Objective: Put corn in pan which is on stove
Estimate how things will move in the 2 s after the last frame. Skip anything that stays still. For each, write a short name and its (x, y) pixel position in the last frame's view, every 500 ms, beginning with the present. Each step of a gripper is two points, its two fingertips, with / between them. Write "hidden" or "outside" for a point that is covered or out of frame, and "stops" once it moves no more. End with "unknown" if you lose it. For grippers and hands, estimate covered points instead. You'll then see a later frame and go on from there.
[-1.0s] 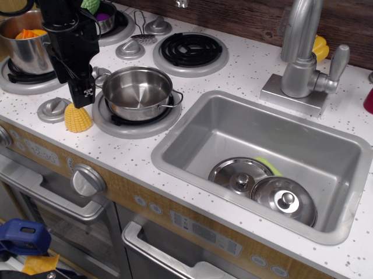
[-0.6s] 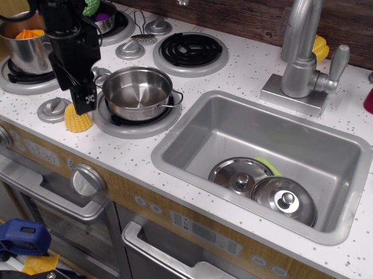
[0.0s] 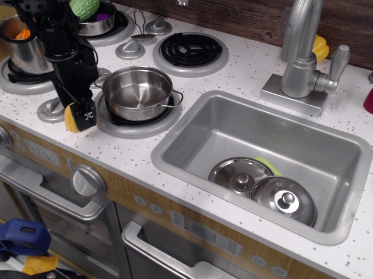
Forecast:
yellow toy corn: (78, 117) (75, 114) (70, 96) (104, 72) (129, 81)
black robot gripper: (87, 127)/(70, 105) (84, 124)/(73, 107) (80, 105)/(68, 89) (113, 82)/(101, 66) (139, 91)/(126, 74)

